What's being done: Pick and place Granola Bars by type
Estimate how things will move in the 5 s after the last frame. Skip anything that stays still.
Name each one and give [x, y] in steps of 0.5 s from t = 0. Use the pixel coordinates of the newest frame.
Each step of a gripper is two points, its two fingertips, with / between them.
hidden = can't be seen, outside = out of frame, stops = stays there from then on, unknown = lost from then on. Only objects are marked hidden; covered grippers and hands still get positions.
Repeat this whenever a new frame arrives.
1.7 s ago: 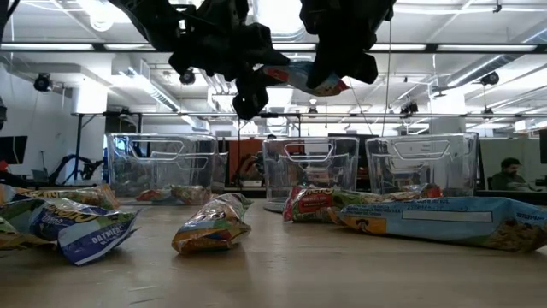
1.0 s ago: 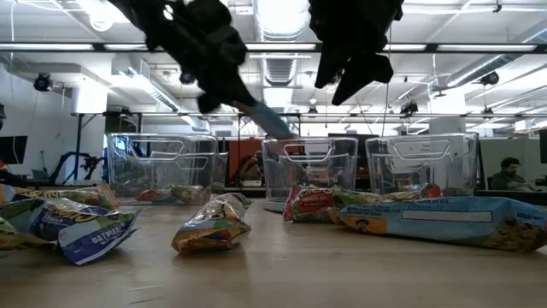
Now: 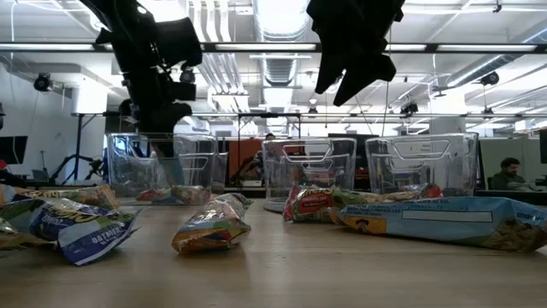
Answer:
blue granola bar with red ends: [171, 169] [165, 181] [160, 194] stops
green granola bar with red ends: [361, 204] [361, 204] [361, 204] [361, 204] [361, 204] [360, 205] [351, 181] [336, 131] [292, 91] [287, 89] [294, 97]
robot's left gripper: [169, 150]/[171, 151] [181, 121]/[185, 121] [190, 80]/[194, 75] [190, 75]/[194, 70] [188, 81]/[191, 75] [187, 82]/[191, 77] [187, 83]/[191, 77] [200, 68]/[204, 58] [229, 49]/[227, 37] [249, 57]/[245, 43] [251, 59]/[248, 47]
robot's right gripper: [320, 94]/[336, 105] [322, 94]/[337, 106] [365, 103]/[376, 117] [426, 149]/[420, 159] [429, 189]/[426, 197] [409, 224]/[408, 225] [409, 220]/[409, 220] [369, 141]/[370, 142] [304, 96]/[305, 97] [300, 95]/[301, 96] [314, 107]/[315, 108]

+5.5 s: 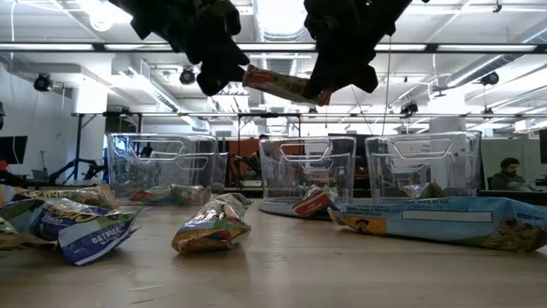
green granola bar with red ends: [286, 86] [281, 82] [271, 94] [260, 106] [230, 129] [187, 161] [175, 191] stops
robot's left gripper: [248, 77]/[246, 66] [261, 78]/[259, 64] [258, 79]/[257, 72] [243, 100]/[243, 98] [184, 104]/[185, 104] [179, 148]/[181, 149] [174, 140]/[179, 141] [172, 96]/[177, 91] stops
robot's right gripper: [308, 99]/[309, 100] [303, 95]/[304, 96] [301, 94]/[302, 95] [327, 110]/[334, 115] [343, 118]/[363, 124] [342, 119]/[363, 125] [350, 114]/[372, 124] [412, 111]/[432, 123] [476, 100]/[507, 115] [374, 150]/[405, 161] [317, 178]/[346, 187]

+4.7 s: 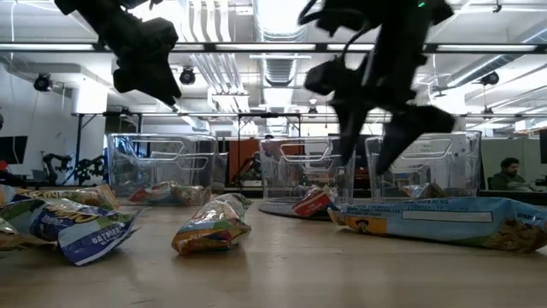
red-ended granola bar: [317, 201] [317, 201] [302, 171] [284, 133] [258, 83] [246, 58] [251, 61] [255, 64] [253, 62] [248, 56] [244, 57]
robot's left gripper: [174, 100]/[179, 94] [174, 100]/[178, 94] [174, 100]/[178, 94] [174, 99]/[178, 94] [206, 59]/[208, 44] [230, 36]/[230, 20] [243, 54]/[244, 38] [238, 63]/[240, 45] [242, 61]/[245, 41] [248, 56]/[249, 36] [252, 56]/[252, 40]
robot's right gripper: [345, 165]/[375, 174] [311, 181]/[341, 191] [301, 197]/[324, 205] [294, 174]/[295, 175] [254, 76]/[255, 76] [249, 49]/[250, 49] [250, 49]/[250, 50] [255, 56]/[256, 57] [252, 53]/[253, 53] [249, 46]/[250, 46] [250, 48]/[251, 49]

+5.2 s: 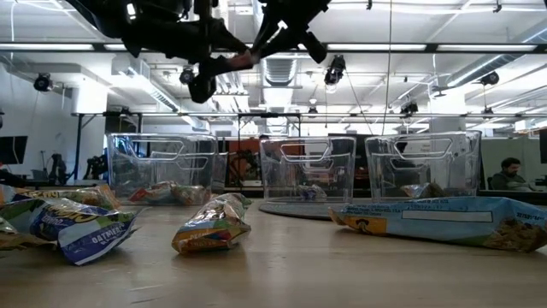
red-ended granola bar: [243, 61] [207, 102] [184, 142] [181, 178] [184, 186] stops
light blue granola bar with orange ends: [443, 222] [443, 222] [443, 222] [443, 222] [443, 222] [443, 222] [443, 222] [441, 222] [437, 222] [434, 219] [412, 153]
robot's left gripper: [249, 64]/[250, 55] [213, 111]/[216, 109] [175, 148]/[178, 145] [175, 145]/[184, 136] [183, 89]/[188, 77] [174, 68]/[177, 53] [171, 64]/[175, 46] [170, 64]/[175, 46] [171, 67]/[177, 50] stops
robot's right gripper: [253, 53]/[257, 56] [274, 63]/[290, 73] [275, 66]/[294, 79] [272, 64]/[291, 77] [289, 69]/[308, 82] [360, 59]/[375, 78] [409, 113]/[427, 138] [462, 156]/[474, 181] [479, 224]/[485, 232] [478, 259]/[484, 256] [385, 92]/[387, 94]

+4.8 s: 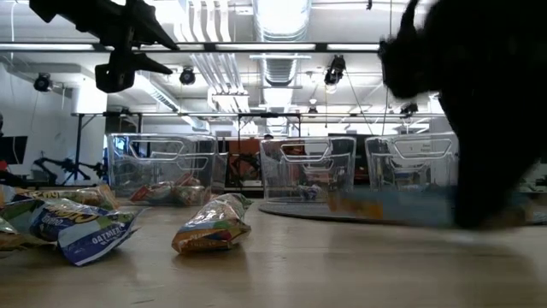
light blue granola bar with orange ends: [430, 208] [385, 71] [408, 189] stops
green granola bar with orange ends: [214, 224] [214, 224] [214, 224] [214, 224] [214, 224] [214, 224] [214, 224] [214, 224] [252, 222] [324, 71] [408, 100]
robot's left gripper: [172, 68]/[177, 51] [173, 71]/[178, 54] [174, 73]/[178, 58] [176, 78]/[181, 62] [170, 82]/[178, 64] [140, 71]/[150, 48] [118, 72]/[125, 48] [108, 68]/[106, 43] [100, 76]/[99, 54] [104, 69]/[104, 49] [114, 70]/[116, 52]
robot's right gripper: [461, 222]/[461, 222] [382, 75]/[385, 77] [402, 138]/[415, 141] [344, 61]/[359, 74] [348, 75]/[360, 88] [294, 77]/[311, 99] [209, 132]/[251, 163] [189, 190]/[256, 210] [226, 223]/[255, 228] [305, 81]/[309, 82] [412, 99]/[415, 98]

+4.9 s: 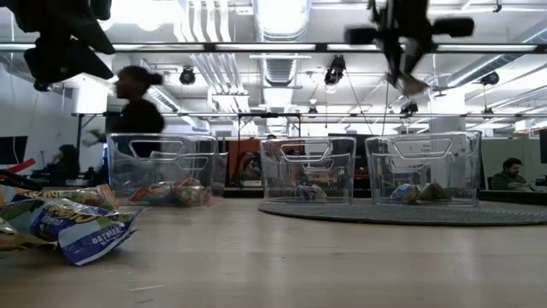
green granola bar with orange ends: [409, 83] [403, 168] [419, 192] stops
yellow-orange Chewy granola bar: [58, 201] [58, 201] [58, 201] [58, 201] [58, 201] [58, 201] [58, 201] [58, 202] [76, 172] [122, 97] [168, 22]
robot's left gripper: [111, 70]/[113, 51] [126, 73]/[132, 57] [126, 75]/[135, 58] [129, 72]/[136, 54] [83, 113]/[88, 100] [55, 174]/[66, 171] [43, 187]/[56, 179] [20, 218]/[32, 214] [35, 207]/[37, 205] [121, 79]/[121, 79] [159, 26]/[159, 26]
robot's right gripper: [397, 85]/[400, 84] [399, 154]/[407, 154] [362, 110]/[381, 113] [307, 34]/[325, 54] [254, 34]/[282, 61] [300, 29]/[324, 48] [310, 40]/[331, 55] [311, 42]/[332, 57] [309, 34]/[331, 50] [310, 2]/[329, 25] outside/[281, 7]

